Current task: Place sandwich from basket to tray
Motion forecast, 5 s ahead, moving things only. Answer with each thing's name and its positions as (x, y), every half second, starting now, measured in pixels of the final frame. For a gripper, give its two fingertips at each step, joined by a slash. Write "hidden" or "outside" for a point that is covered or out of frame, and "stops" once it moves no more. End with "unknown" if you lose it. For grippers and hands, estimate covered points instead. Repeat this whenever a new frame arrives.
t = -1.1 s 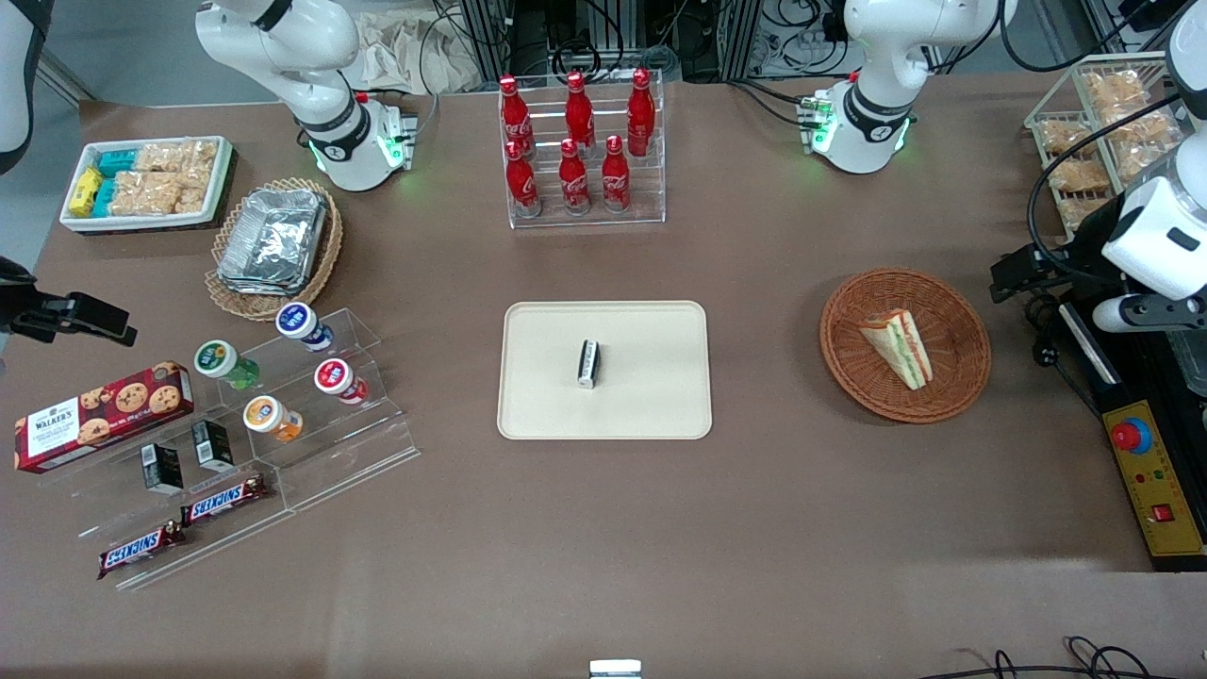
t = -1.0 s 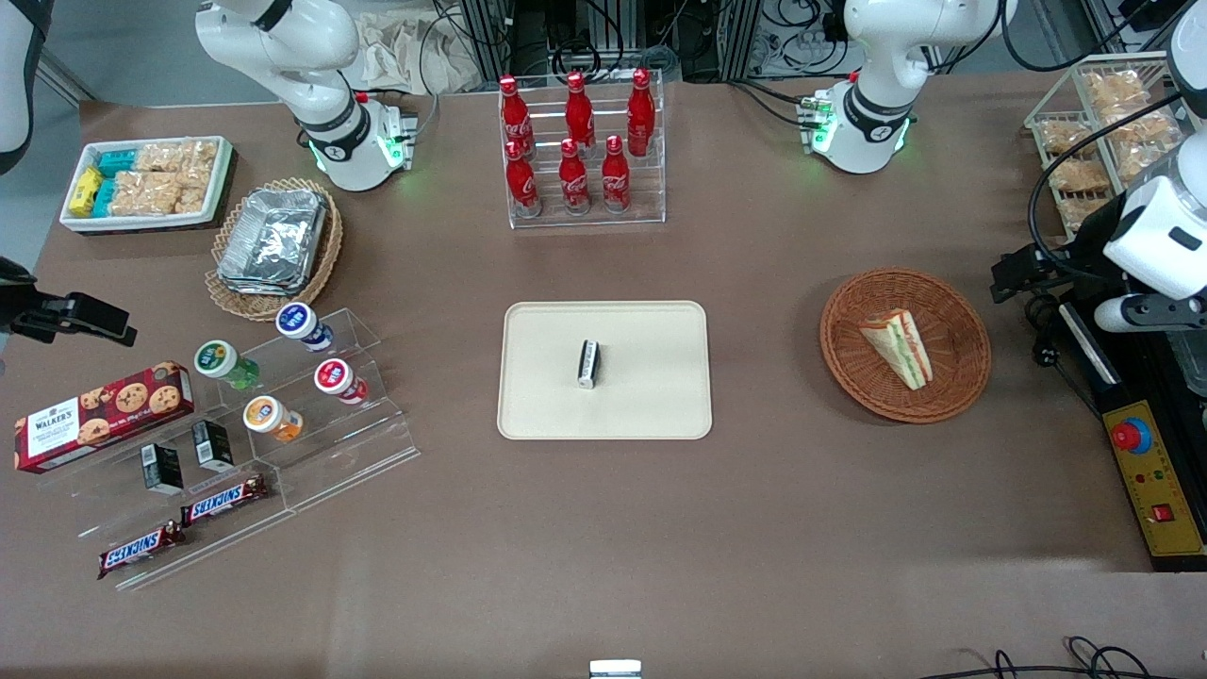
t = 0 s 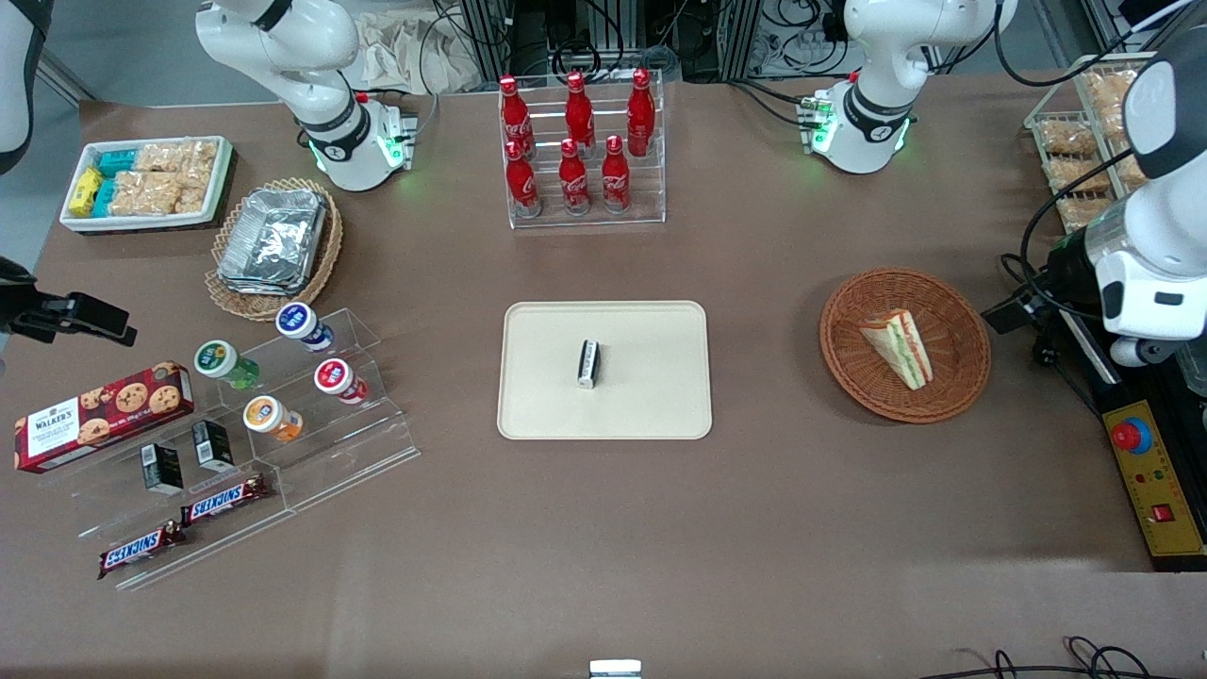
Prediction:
wrapped triangular sandwich: (900, 347) (900, 347) (900, 347) (900, 347) (900, 347) (902, 344) (914, 333) (951, 318) (885, 339) (777, 376) (696, 400)
gripper: (991, 322)/(1042, 280) (953, 316)/(996, 280) (923, 332)/(960, 298) (889, 345)/(921, 315) (873, 352)/(902, 327) (878, 349)/(891, 338) (900, 324)/(909, 316) (950, 293)/(966, 289) (852, 303)/(869, 304) (717, 350)/(732, 351) (685, 384)/(698, 385)

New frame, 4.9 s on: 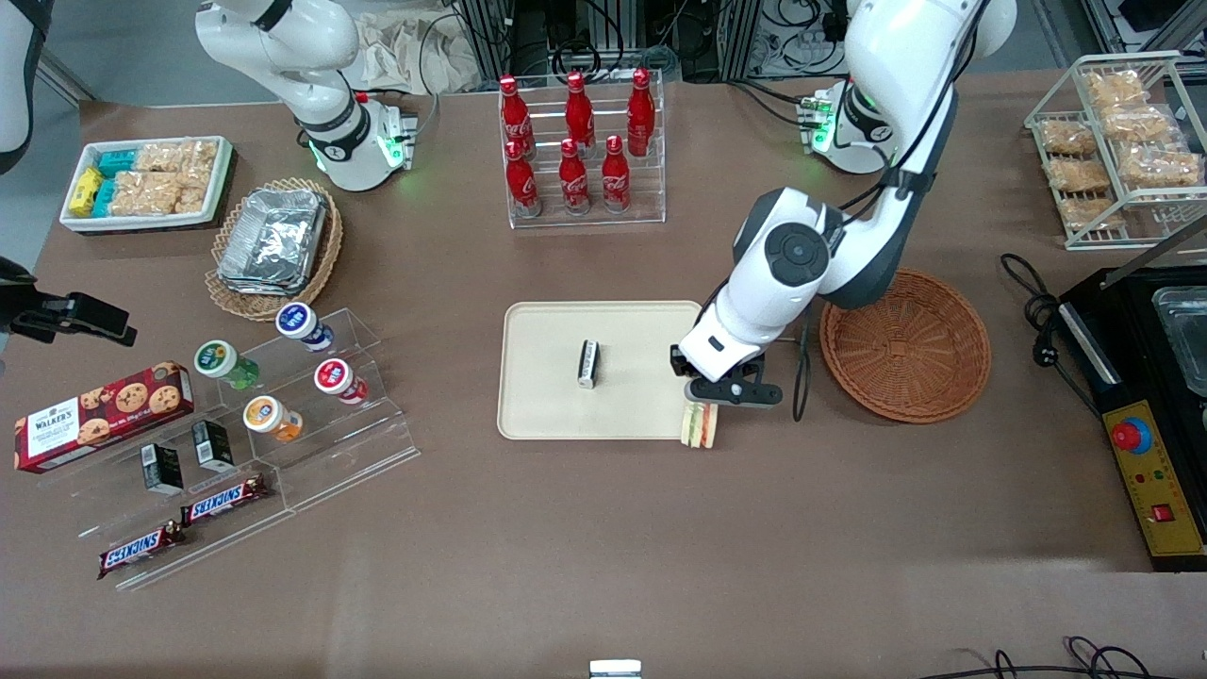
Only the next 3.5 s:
gripper: (689, 381)/(703, 383) (669, 381)/(682, 381) (664, 378)/(693, 378) (655, 378)/(704, 376) (724, 378)/(783, 380) (845, 348)/(916, 352) (946, 300)/(1023, 301) (1016, 246)/(1105, 249)

